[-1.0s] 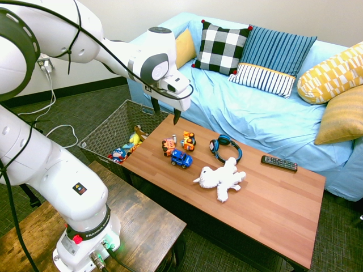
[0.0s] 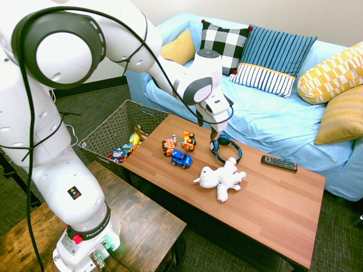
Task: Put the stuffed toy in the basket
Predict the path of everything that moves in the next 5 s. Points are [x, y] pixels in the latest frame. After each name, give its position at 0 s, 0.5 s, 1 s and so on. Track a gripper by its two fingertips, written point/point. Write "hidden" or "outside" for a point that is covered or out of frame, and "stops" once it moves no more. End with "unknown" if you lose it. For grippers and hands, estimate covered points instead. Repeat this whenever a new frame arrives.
white stuffed unicorn: [221, 178] [221, 178] [221, 178] [221, 178] [221, 178] [222, 178] [224, 177] [230, 155] [220, 124] [190, 93] [157, 90]
gripper: [213, 138]/[202, 126] [222, 159]/[216, 146] [220, 173]/[216, 160] [223, 184]/[219, 171] [223, 186]/[218, 173] [221, 183]/[218, 174] [223, 178]/[222, 175] [230, 157]/[229, 155] [225, 122]/[223, 120] [194, 96]/[192, 95] [159, 90]/[158, 90]

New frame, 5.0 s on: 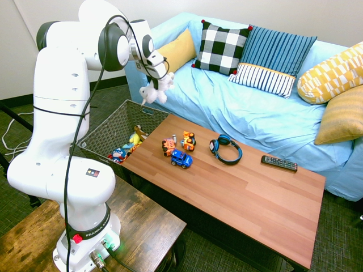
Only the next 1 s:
white stuffed unicorn: [157, 90] [142, 97] [134, 110]
gripper: [159, 90]/[158, 90] [141, 98]/[139, 98] [135, 110]/[133, 109]

